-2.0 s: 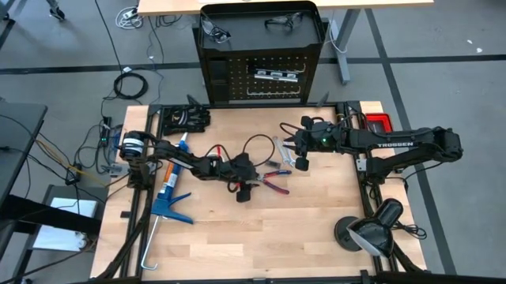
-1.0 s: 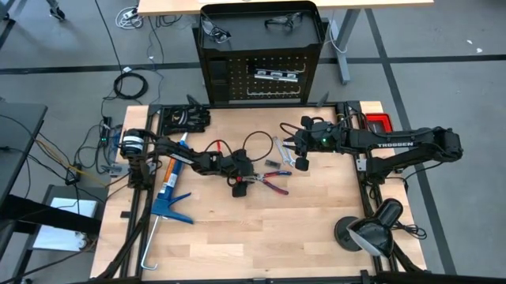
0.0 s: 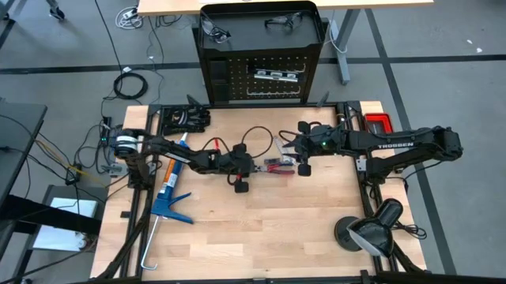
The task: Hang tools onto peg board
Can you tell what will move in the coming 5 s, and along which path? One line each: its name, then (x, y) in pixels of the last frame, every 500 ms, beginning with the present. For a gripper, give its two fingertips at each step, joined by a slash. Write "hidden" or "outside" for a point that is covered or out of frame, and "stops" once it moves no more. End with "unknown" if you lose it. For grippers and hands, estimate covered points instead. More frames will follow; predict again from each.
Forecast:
red and blue pliers: (273, 169) (263, 151) (261, 146) (260, 146) (261, 147) (264, 146) (268, 141) (271, 136) (274, 139) (276, 140) (278, 121)
robot's left gripper: (256, 167)/(256, 169) (255, 155)/(255, 155) (252, 150)/(254, 155) (250, 146)/(257, 158) (251, 150)/(254, 157) (254, 149)/(255, 152) (254, 137)/(256, 141) (258, 137)/(259, 141) (262, 144)/(263, 148) (264, 144)/(265, 148) (259, 129)/(261, 137)
robot's right gripper: (283, 155)/(283, 147) (285, 155)/(286, 142) (283, 153)/(284, 141) (283, 153)/(284, 141) (283, 153)/(284, 141) (283, 149)/(285, 137) (283, 147)/(284, 134) (287, 142)/(288, 128) (288, 142)/(286, 130) (287, 140)/(286, 133) (288, 135)/(288, 131)

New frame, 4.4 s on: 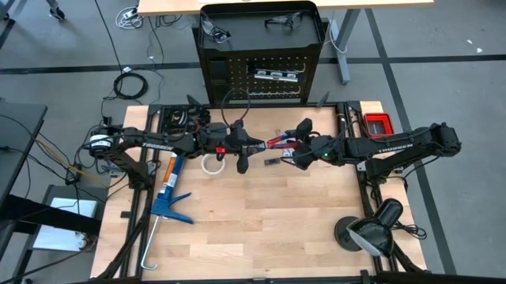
red and blue pliers: (275, 144) (277, 125) (279, 107) (276, 83) (266, 54) (255, 24) (261, 18) (267, 23) (271, 22) (274, 21) (277, 23)
robot's left gripper: (264, 143)/(264, 147) (262, 136)/(264, 142) (247, 116)/(252, 127) (240, 122)/(245, 130) (240, 127)/(244, 135) stops
robot's right gripper: (287, 141)/(286, 132) (287, 136)/(287, 133) (288, 125)/(289, 121) (284, 99)/(287, 95) (271, 62)/(275, 58) (265, 43)/(269, 39) (270, 35)/(275, 32) (270, 34)/(274, 32) (269, 31)/(274, 28) (273, 29)/(277, 27) (273, 27)/(274, 26)

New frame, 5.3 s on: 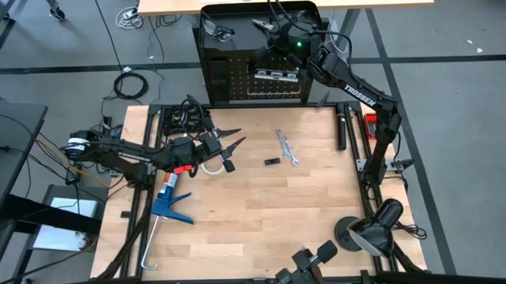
robot's left gripper: (241, 129)/(245, 137) (241, 130)/(245, 137) (245, 143)/(247, 151) (243, 138)/(246, 146) (243, 138)/(245, 145) (245, 143)/(247, 151) (245, 144)/(246, 152) (239, 134)/(242, 141) (232, 124)/(236, 130) (238, 129)/(241, 136) (238, 129)/(241, 136)
robot's right gripper: (265, 32)/(267, 31) (251, 50)/(257, 44) (256, 114)/(257, 105) (269, 158)/(269, 151) (272, 167)/(271, 158) (273, 167)/(272, 157) (274, 168)/(273, 159) (276, 159)/(275, 154) (279, 110)/(279, 105) (279, 76)/(280, 72) (286, 68)/(288, 63)

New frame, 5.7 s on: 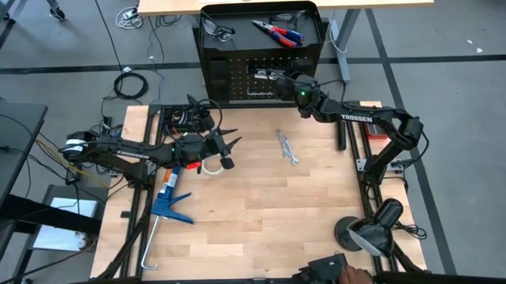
robot's left gripper: (238, 129)/(241, 137) (238, 130)/(241, 137) (238, 130)/(241, 137) (238, 130)/(241, 137) (238, 130)/(241, 137) (238, 131)/(241, 138) (240, 135)/(243, 142) stops
robot's right gripper: (287, 68)/(290, 61) (281, 82)/(283, 73) (278, 105)/(279, 97) (287, 89)/(290, 81) (289, 77)/(293, 69) (285, 86)/(288, 78) (281, 125)/(285, 118) (285, 142)/(291, 135) (282, 142)/(288, 136) (281, 146)/(281, 146) (283, 142)/(285, 141)

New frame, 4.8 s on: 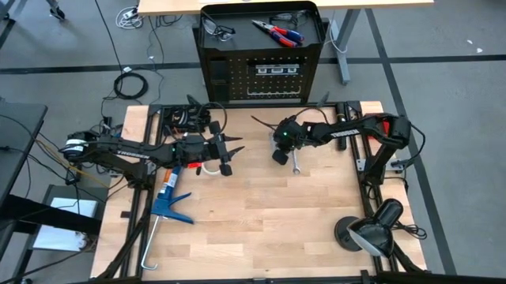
small silver wrench: (274, 146) (274, 147) (274, 147) (274, 147) (274, 147) (274, 147) (271, 147) (269, 147) (269, 147) (268, 147) (264, 146)
large silver wrench: (294, 159) (296, 159) (296, 159) (296, 158) (293, 156) (281, 163) (277, 169) (276, 170) (275, 169) (276, 166) (272, 159)
robot's left gripper: (242, 138)/(244, 146) (250, 143)/(252, 150) (275, 153)/(276, 158) (278, 158)/(279, 163) (275, 165)/(275, 170) (264, 173)/(262, 178) (263, 181)/(261, 186) (270, 182)/(269, 187) (276, 177)/(274, 182) (277, 178)/(277, 178) (274, 167)/(274, 167)
robot's right gripper: (276, 146)/(277, 145) (294, 143)/(295, 141) (297, 145)/(298, 142) (292, 146)/(293, 143) (291, 148)/(292, 146) (282, 152)/(284, 151) (278, 160)/(279, 159) (276, 160)/(277, 159) (276, 160)/(277, 160) (278, 156)/(280, 153) (283, 153)/(286, 147)

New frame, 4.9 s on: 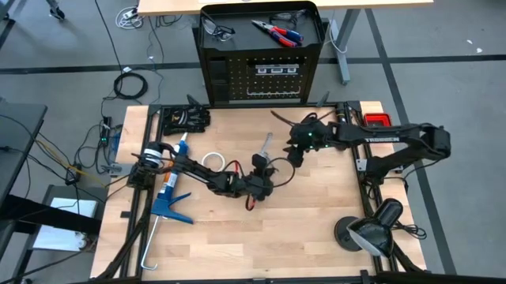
large silver wrench: (271, 160) (273, 152) (277, 150) (278, 148) hidden (256, 162) stops
robot's left gripper: (274, 170)/(274, 170) (275, 164)/(275, 164) (277, 160)/(277, 160) (278, 159)/(278, 159) (275, 153)/(276, 156) (269, 158)/(269, 158) (260, 177)/(260, 177) (256, 172)/(256, 172) (251, 168)/(251, 168) (248, 157)/(248, 157) (252, 170)/(252, 170)
robot's right gripper: (283, 150)/(287, 143) (279, 159)/(281, 154) (277, 155)/(278, 152) (276, 149)/(277, 148) (277, 147)/(277, 147) (280, 157)/(280, 155) (283, 154)/(285, 149) (272, 154)/(274, 149) (266, 158)/(267, 151) (264, 156)/(265, 149) (269, 160)/(270, 154)

